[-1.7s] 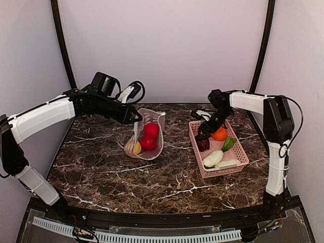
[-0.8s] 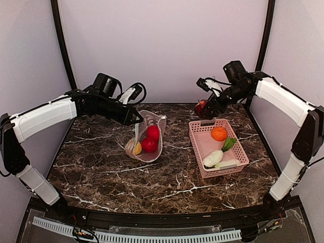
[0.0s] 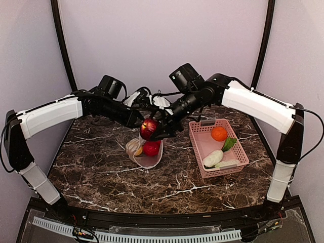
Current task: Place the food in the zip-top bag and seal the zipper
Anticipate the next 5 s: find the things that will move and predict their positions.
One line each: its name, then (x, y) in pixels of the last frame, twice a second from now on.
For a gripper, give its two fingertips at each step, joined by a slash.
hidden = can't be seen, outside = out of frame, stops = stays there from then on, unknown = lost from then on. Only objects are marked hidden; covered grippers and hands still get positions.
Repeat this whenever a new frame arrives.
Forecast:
dark red apple: (149, 130) (149, 140) (144, 156) hidden hidden hidden hidden (137, 157) (136, 154) stops
bright red fruit: (151, 148) (150, 152) (150, 152) (149, 150) (148, 148) hidden hidden (146, 159) (147, 156) stops
bright red fruit: (154, 139) (154, 142) (153, 143) (154, 142) (154, 141) hidden hidden (155, 157) (157, 152) (159, 148) (159, 148)
yellow fruit: (137, 150) (136, 154) (135, 153) (135, 153) (135, 153) (134, 153) (134, 156) (134, 162) hidden hidden (131, 150)
robot's left gripper: (147, 125)/(147, 125) (148, 127)/(148, 128) (148, 125)/(148, 125) (147, 125)/(147, 125) (139, 122)/(145, 124) (141, 131)/(150, 135) (136, 123)/(147, 130) (135, 124)/(146, 132) (138, 126)/(139, 127) stops
robot's right gripper: (151, 138)/(148, 124) (148, 148)/(144, 129) (154, 161)/(147, 138) (164, 179)/(155, 161) (152, 162)/(152, 162) (150, 159)/(150, 159) (149, 153)/(149, 153) (147, 147)/(147, 146) (148, 147)/(148, 147) (190, 109)/(189, 96) (215, 132)/(219, 123)

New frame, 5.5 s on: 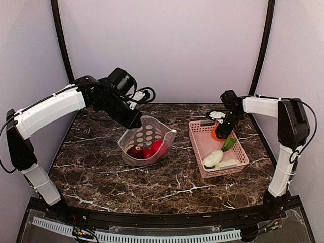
dark red apple: (135, 153) (135, 153) (135, 154) (137, 155) (139, 156) (140, 156) (141, 158) stops
orange fruit: (219, 134) (221, 135) (217, 125) (194, 110) (165, 125) (152, 136) (157, 146) (164, 152) stops
yellow fruit: (131, 150) (132, 150) (132, 150) (134, 150) (136, 150) (137, 151) stops
robot's right gripper: (218, 137)/(225, 127) (216, 139)/(224, 129) (216, 137)/(223, 129) (189, 106)/(190, 94) (163, 138)/(157, 121) (148, 148)/(143, 129) (149, 147)/(146, 124) (160, 150)/(154, 126) (186, 136)/(184, 115) (213, 140)/(214, 127) (217, 154)/(217, 145)

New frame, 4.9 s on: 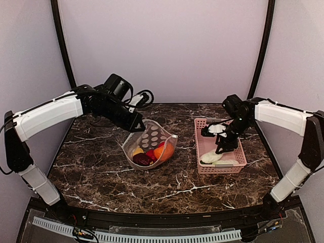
white radish with green leaf: (218, 152) (218, 152) (218, 153) (219, 142) (201, 124) (159, 125) (133, 144) (135, 150) (143, 149) (145, 151) (147, 150)
robot's right gripper: (217, 153)/(217, 144) (216, 159)/(215, 149) (213, 160)/(212, 150) (213, 151)/(212, 144) (195, 125)/(193, 116) (155, 130)/(148, 118) (131, 149)/(124, 137) (135, 157)/(131, 147) (146, 152)/(143, 142) (151, 156)/(146, 140) (150, 156)/(143, 136)

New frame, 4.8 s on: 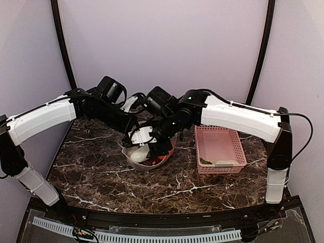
dark red apple: (145, 160) (147, 159) (150, 158) (150, 158) (151, 159) stops
pale green leafy cabbage: (222, 164) (222, 164) (222, 164) (222, 164) (222, 164) (221, 164) (220, 160) (220, 158) (219, 155) (198, 128) (168, 131)
robot's left gripper: (140, 131)/(141, 131) (140, 129)/(141, 130) (145, 127)/(145, 127) (145, 127)/(146, 127) (146, 128)/(146, 128) (146, 130)/(147, 130) (146, 130)/(147, 130) (147, 131)/(147, 131) stops
robot's right gripper: (148, 158)/(143, 139) (170, 159)/(161, 139) (215, 153)/(214, 140) (223, 156)/(224, 148) (224, 165)/(224, 157) (222, 167)/(222, 161) (220, 161)/(220, 155) (221, 161)/(222, 151) (221, 158)/(222, 152) (201, 131)/(201, 123) (174, 138)/(170, 127)

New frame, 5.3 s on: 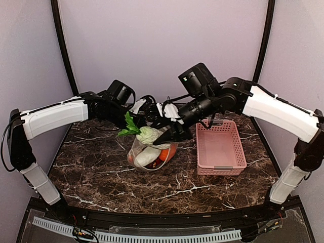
clear zip-top bag: (153, 146) (152, 147) (150, 147) (149, 147) (148, 147) (148, 146) (147, 146) (151, 153) (152, 157) stops
dark red apple: (151, 161) (151, 162) hidden hidden hidden hidden hidden (143, 172) stops
orange fruit: (167, 152) (166, 153) (164, 153) (165, 152) hidden hidden hidden (170, 164) (168, 165) stops
white radish with green leaf: (151, 153) (149, 155) (148, 156) (151, 156) (155, 155) (156, 154) (156, 155) (156, 157) stops
pale green leafy cabbage: (148, 136) (143, 148) (144, 149) (147, 147) (148, 146) (148, 144) (148, 143) (152, 146) stops
bright red fruit: hidden (156, 160) (156, 158) hidden hidden (145, 154) (145, 154) (154, 170) (157, 178) stops
yellow fruit: hidden hidden hidden (132, 159) (131, 159) (130, 159) (130, 159) (135, 174) (138, 181) stops
robot's right gripper: (154, 143)/(150, 132) (143, 152)/(140, 141) (154, 152)/(151, 142) (154, 144)/(150, 134) (155, 147)/(148, 126) (160, 151)/(153, 132) (166, 164)/(161, 154) (152, 146)/(152, 146) (151, 148)/(151, 148) (151, 149)/(150, 146) (171, 138)/(168, 122)

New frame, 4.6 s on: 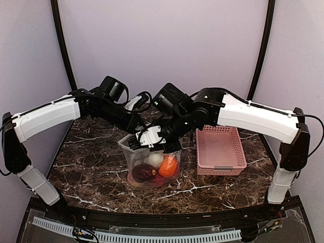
clear zip-top bag: (152, 157) (152, 156) (153, 156) (153, 156) (154, 156) (156, 155) (159, 154) (158, 153) (159, 153) (161, 154) (162, 154)
dark red apple: (143, 173) (144, 173) (144, 173) (144, 173) (145, 173) (149, 172) (152, 171) (152, 171) (154, 172) (157, 172) (159, 172)
orange fruit: (168, 166) (168, 166) (168, 167) (168, 167) (169, 166) (172, 163) (175, 161) (175, 161) (175, 161) (178, 160) (180, 159)
white radish with green leaf: (155, 159) (155, 159) (155, 159) (155, 160) (156, 159) (158, 158) (161, 157) (160, 157) (161, 157) (163, 157) (164, 157)
pale green leafy cabbage: (154, 147) (154, 146) (155, 147) (155, 147) (156, 147) (158, 144) (160, 143) (159, 144) (160, 144) (162, 145) (163, 145)
bright red fruit: (157, 179) (157, 180) (157, 180) (157, 180) (158, 179) (162, 178) (166, 176) (166, 176) (166, 175) (169, 175) (170, 174)
bright red fruit: (171, 173) (171, 173) (171, 173) (171, 173) (171, 173) (174, 171) (176, 170) (175, 170) (176, 169) (178, 168) (179, 168)
yellow fruit: (138, 181) (138, 181) (138, 181) (138, 181) (138, 181) (142, 179) (145, 178) (144, 178) (145, 178) (148, 177) (149, 177)
robot's left gripper: (146, 131)/(148, 131) (148, 132)/(148, 132) (150, 131)/(150, 132) (150, 132)/(150, 132) (151, 133)/(151, 133) (150, 133)/(151, 133) (151, 130)/(152, 130) (151, 130)/(152, 130) (150, 129)/(152, 130) (154, 100)/(161, 111) (179, 116)/(184, 125)
robot's right gripper: (152, 150)/(150, 144) (187, 130)/(186, 111) (195, 138)/(194, 128) (188, 139)/(187, 132) (186, 141)/(185, 138) (190, 131)/(190, 131) (190, 138)/(190, 130) (187, 139)/(186, 132) (187, 136)/(187, 136) (189, 136)/(189, 136) (190, 135)/(190, 135)

